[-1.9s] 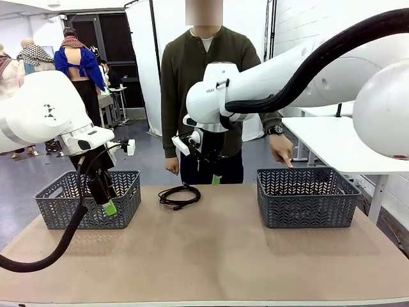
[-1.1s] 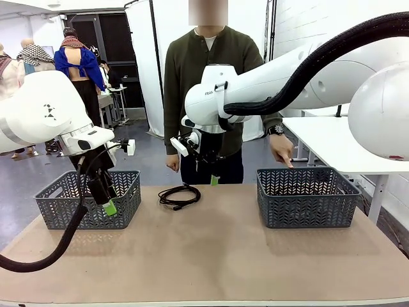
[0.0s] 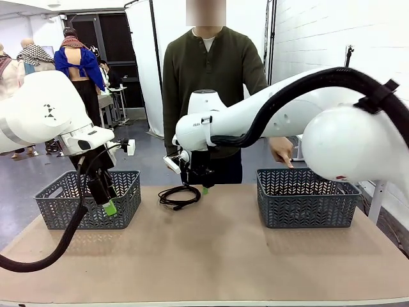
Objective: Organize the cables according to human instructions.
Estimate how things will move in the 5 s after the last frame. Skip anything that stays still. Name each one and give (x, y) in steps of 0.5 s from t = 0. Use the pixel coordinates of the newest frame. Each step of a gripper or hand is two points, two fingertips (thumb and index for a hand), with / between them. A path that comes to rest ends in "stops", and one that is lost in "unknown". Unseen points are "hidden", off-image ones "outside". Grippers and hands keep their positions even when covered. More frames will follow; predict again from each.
robot's right gripper: (190, 181)/(203, 194) (188, 191)/(202, 203) (189, 192)/(203, 203) (189, 192)/(203, 203) (189, 194)/(202, 205) (190, 195)/(202, 207) (190, 197)/(202, 209) (191, 201)/(203, 211) (192, 203)/(203, 213) (195, 206)/(205, 214) (199, 208)/(202, 211)

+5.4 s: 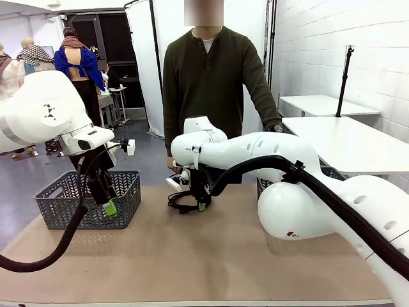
coiled black cable: (189, 201) (194, 183) (202, 165) (211, 156) (213, 155) (213, 155) (224, 152) (239, 150) (250, 145) (262, 147) (275, 156)
hand on the right: outside outside (277, 160)/(291, 168) (276, 160)/(287, 165) (269, 162)/(276, 163) (252, 166)/(257, 164) (244, 169)/(248, 166) (243, 169)/(247, 166) (243, 170)/(247, 168) stops
robot's right gripper: (200, 209)/(201, 210) (199, 192)/(200, 193) (210, 172)/(211, 173) (220, 161)/(221, 163) (220, 162)/(221, 163) (220, 162)/(221, 163) (231, 158)/(232, 159) (245, 157)/(246, 157) (255, 150)/(256, 151) (266, 150)/(267, 151) (281, 159)/(282, 160)

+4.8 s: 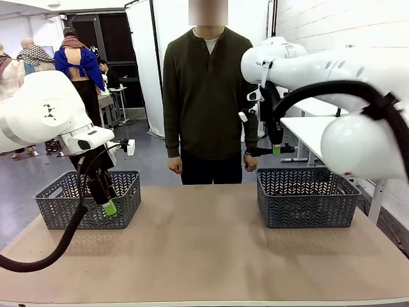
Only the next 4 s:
coiled black cable: (270, 151) (283, 164) (287, 168) (291, 171) (293, 173) (293, 173) (294, 196) (295, 201) (295, 201)
robot's right gripper: (276, 154)/(276, 155) (290, 172)/(291, 173) (297, 180)/(297, 182) (296, 180)/(297, 182) (298, 181)/(299, 183) (297, 182)/(298, 184) (297, 181)/(298, 186) (296, 169)/(299, 181) (297, 168)/(300, 180)

